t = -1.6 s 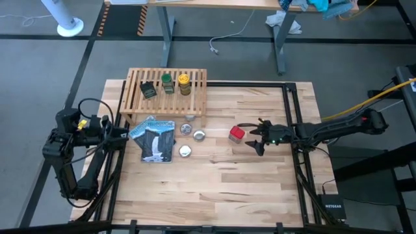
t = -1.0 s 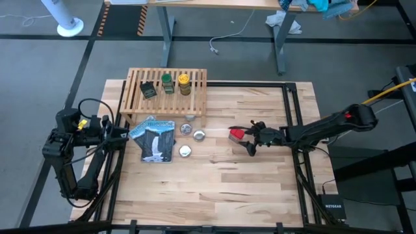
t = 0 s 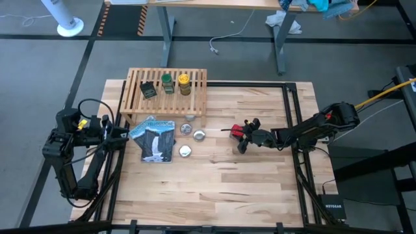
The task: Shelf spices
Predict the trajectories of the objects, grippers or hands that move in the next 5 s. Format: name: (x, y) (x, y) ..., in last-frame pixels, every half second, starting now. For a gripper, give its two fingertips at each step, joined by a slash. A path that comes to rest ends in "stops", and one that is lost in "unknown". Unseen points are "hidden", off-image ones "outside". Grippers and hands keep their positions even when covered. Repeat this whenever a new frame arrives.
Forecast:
red-capped spice jar: (237, 133) (229, 120) (222, 106) (214, 94) (205, 93) (201, 94) (202, 94) (201, 94) (199, 94) (197, 96) (196, 98)
robot's right gripper: (233, 134)/(237, 128) (225, 133)/(229, 126) (213, 114)/(216, 106) (210, 95)/(212, 86) (200, 96)/(201, 88) (198, 97)/(199, 89) (198, 97)/(199, 87) (198, 96)/(199, 87) (195, 97)/(196, 87) (192, 99)/(193, 89) (192, 99)/(193, 89)

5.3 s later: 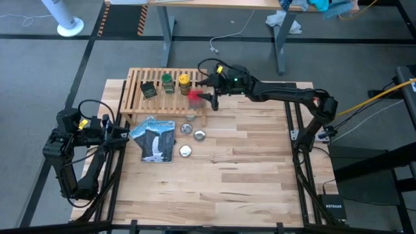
robot's left gripper: (129, 132)/(129, 140) (129, 132)/(129, 140) (123, 129)/(123, 137) (110, 158)/(107, 169) (97, 163)/(94, 168) (95, 158)/(94, 159) (125, 150)/(125, 150) (128, 147)/(128, 147) (130, 147)/(130, 147) (135, 146)/(135, 146) (137, 150)/(137, 150)
robot's right gripper: (195, 95)/(197, 84) (201, 87)/(203, 76) (221, 86)/(223, 74) (246, 107)/(244, 94) (260, 110)/(257, 98) (259, 104)/(257, 92) (266, 110)/(261, 97) (268, 110)/(263, 97) stops

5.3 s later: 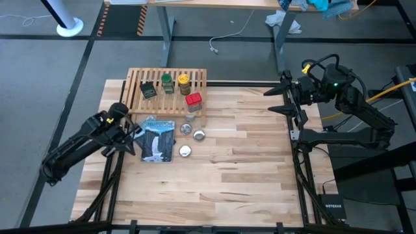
robot's left gripper: (135, 154)/(135, 154) (128, 152)/(128, 152) (128, 149)/(128, 149) (144, 121)/(144, 121) (161, 133)/(161, 133) (166, 147)/(166, 147) (165, 148)/(165, 148) (161, 145)/(161, 145) (154, 144)/(154, 144) stops
robot's right gripper: (268, 108)/(264, 95) (266, 105)/(262, 91) (264, 107)/(260, 93) (265, 110)/(261, 95) (269, 114)/(263, 100) (278, 124)/(269, 110) (277, 134)/(269, 122) (266, 140)/(260, 129) (261, 144)/(255, 134) (258, 144)/(253, 135) (256, 145)/(252, 137)

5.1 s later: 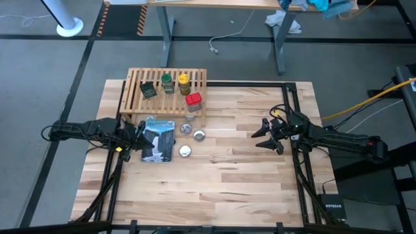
robot's right gripper: (255, 145)/(251, 137) (255, 147)/(252, 139) (257, 146)/(253, 138) (264, 144)/(259, 135) stops

